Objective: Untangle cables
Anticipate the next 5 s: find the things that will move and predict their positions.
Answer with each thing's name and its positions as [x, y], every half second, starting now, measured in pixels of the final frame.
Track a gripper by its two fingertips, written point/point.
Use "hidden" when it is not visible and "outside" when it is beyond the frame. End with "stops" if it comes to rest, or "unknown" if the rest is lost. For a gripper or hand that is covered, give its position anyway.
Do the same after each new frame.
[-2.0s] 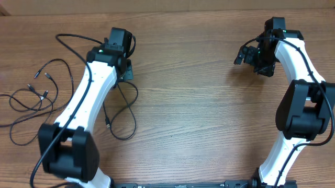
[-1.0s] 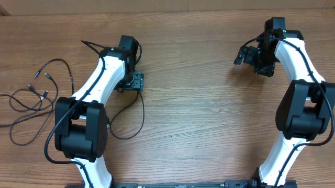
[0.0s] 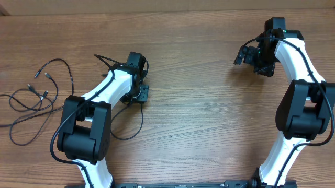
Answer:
black usb cable: [122, 107] [122, 108] [121, 108] [119, 101] [117, 93] [119, 95] [118, 95] [116, 95] [116, 94] [111, 93] [90, 89]
robot's left gripper: [134, 99]/[142, 100] [132, 105]/[142, 106] [137, 107]/[138, 107] [136, 98]/[137, 98] [113, 69]/[113, 69] [102, 83]/[114, 84] [92, 106]/[116, 99] [92, 110]/[98, 106] [94, 109]/[100, 106] [100, 103]/[100, 103] [64, 70]/[65, 70]

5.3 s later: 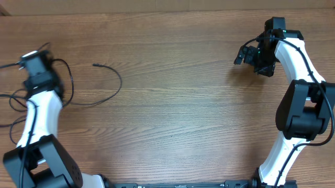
black usb cable: [79, 87] [62, 94] [58, 94] [57, 94] [57, 94] [53, 94] [49, 97] stops
robot's left gripper: [32, 85]/[32, 85] [4, 104]/[17, 93] [30, 86]/[44, 76] [87, 75]/[102, 71] [103, 76]/[105, 76] [78, 73]/[78, 73] [50, 86]/[66, 77] [77, 76]/[98, 66] [83, 75]/[104, 66] stops

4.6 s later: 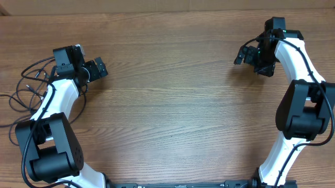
robot's right gripper: [236, 63]/[256, 71] [240, 53]/[262, 62] [276, 31]/[308, 39] [300, 56]/outside [288, 78]/[326, 82] [271, 125]/[305, 126] [264, 135]/[296, 135] [273, 106]/[309, 102] [256, 100]/[286, 97] [247, 104]/[272, 104] [245, 105]/[271, 104]

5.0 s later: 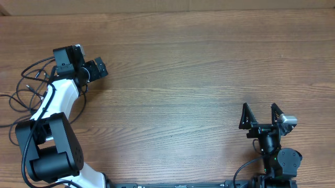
robot's left gripper: [84, 75]/[104, 66] [84, 75]/[104, 66] [84, 75]/[104, 66] [84, 75]/[104, 66] [84, 75]/[104, 66] [87, 74]/[107, 65] [76, 57]/[100, 49] [63, 47]/[92, 39] [67, 60]/[96, 54] [80, 84]/[108, 80] [84, 103]/[109, 97]
robot's right gripper: [246, 105]/[271, 104] [236, 107]/[262, 103] [234, 109]/[262, 102] stops

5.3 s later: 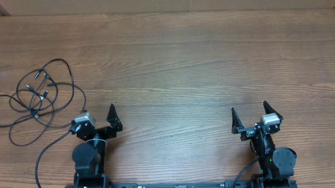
robot's left gripper: [88, 111]/[112, 105] [90, 110]/[118, 110] stops

